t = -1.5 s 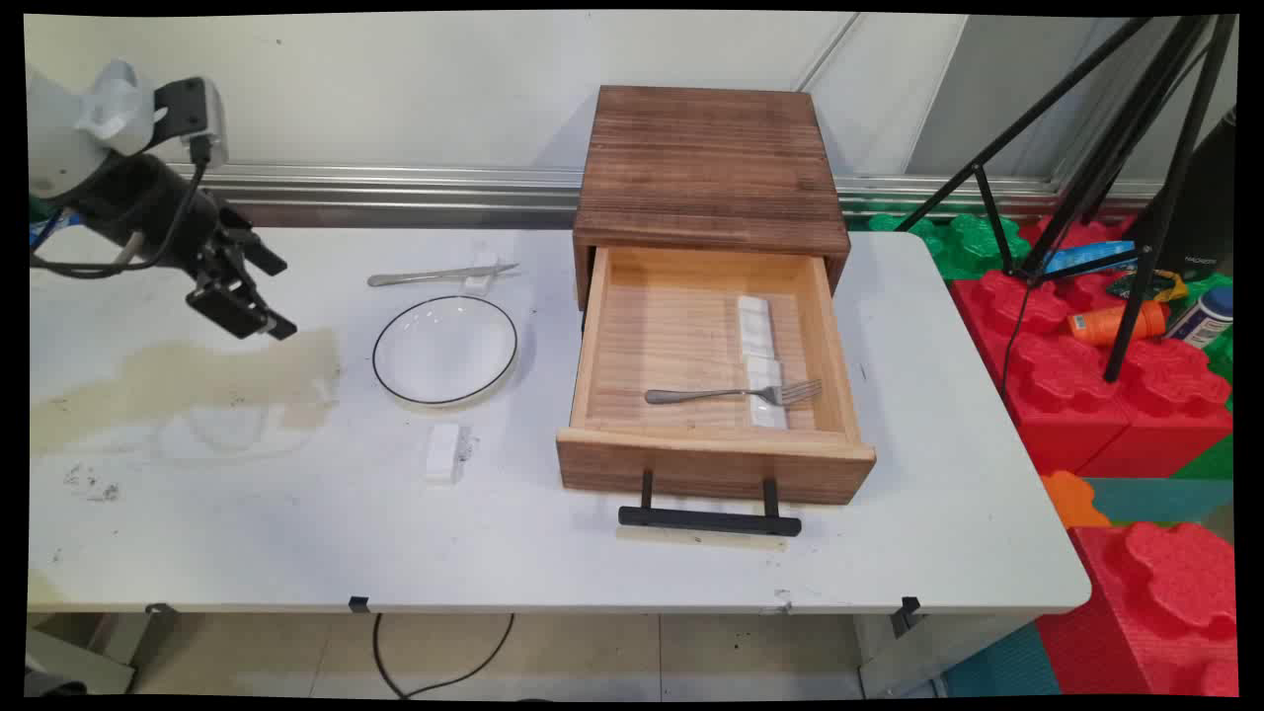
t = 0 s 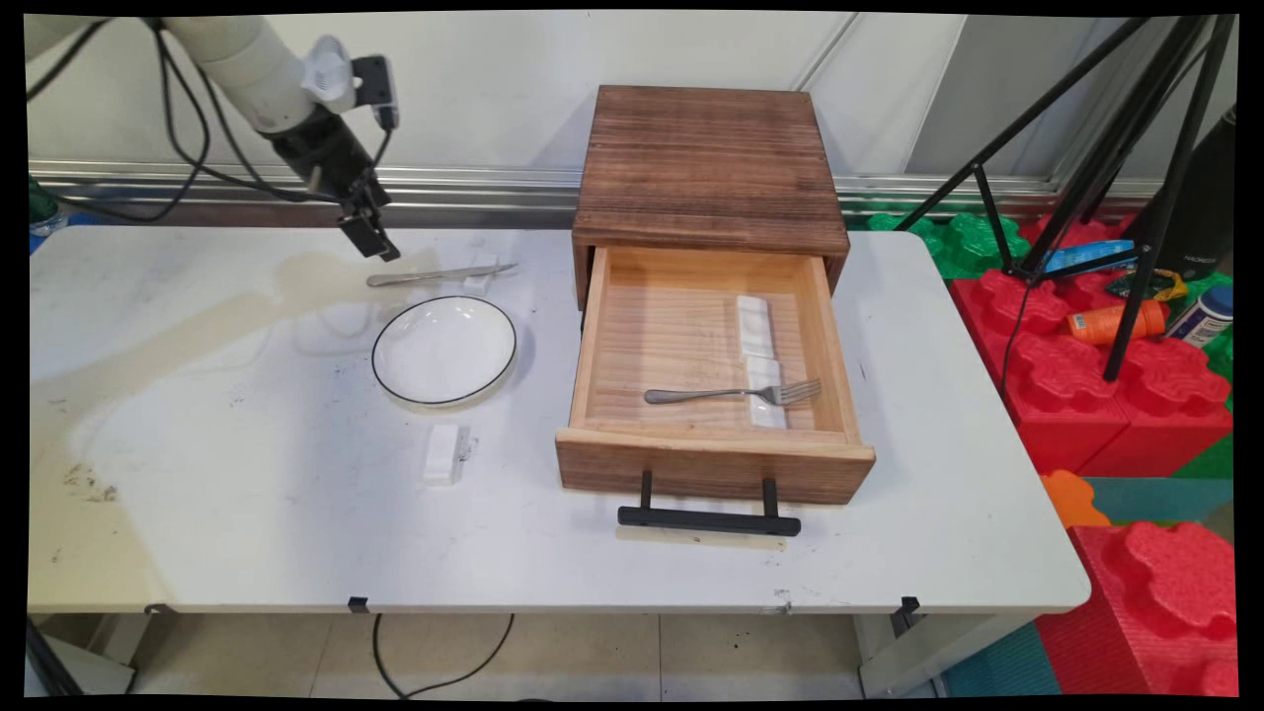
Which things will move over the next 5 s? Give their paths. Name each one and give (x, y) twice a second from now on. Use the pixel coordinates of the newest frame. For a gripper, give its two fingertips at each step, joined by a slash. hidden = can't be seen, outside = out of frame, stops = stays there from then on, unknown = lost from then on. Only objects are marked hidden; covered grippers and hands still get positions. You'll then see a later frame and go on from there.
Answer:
silver table knife: (442, 275) (442, 275) (442, 275) (442, 275) (441, 277) (439, 280) (435, 281) (422, 267) (413, 237) (445, 198) (477, 160)
black robot gripper: (393, 257)/(383, 205) (412, 269)/(410, 220) (432, 281)/(437, 235) (441, 286)/(448, 251) (447, 286)/(452, 269) (447, 286)/(451, 278) (443, 286)/(447, 278) (433, 271)/(437, 263) (425, 241)/(429, 232) (455, 203)/(460, 193) (485, 165)/(491, 154)

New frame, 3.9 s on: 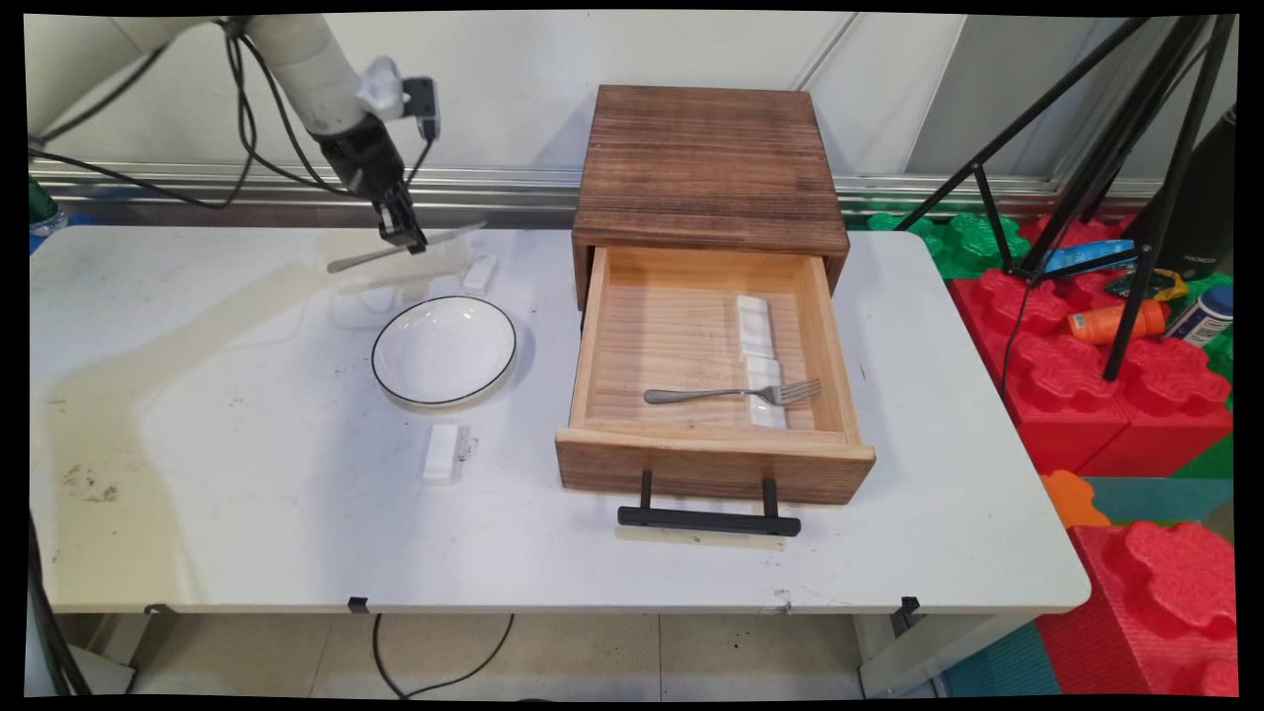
silver table knife: (405, 247) (436, 209) (468, 170) (504, 134) (603, 133) (688, 167) (723, 213) (732, 254) (730, 280) (727, 305) (716, 319)
black robot gripper: (417, 251)/(421, 243) (447, 213)/(452, 204) (477, 175)/(483, 165) (512, 140)/(518, 129) (606, 142)/(612, 130) (691, 177)/(697, 165) (727, 221)/(733, 209) (738, 262)/(744, 250) (736, 288)/(741, 277) (733, 313)/(737, 303) (728, 327)/(731, 317)

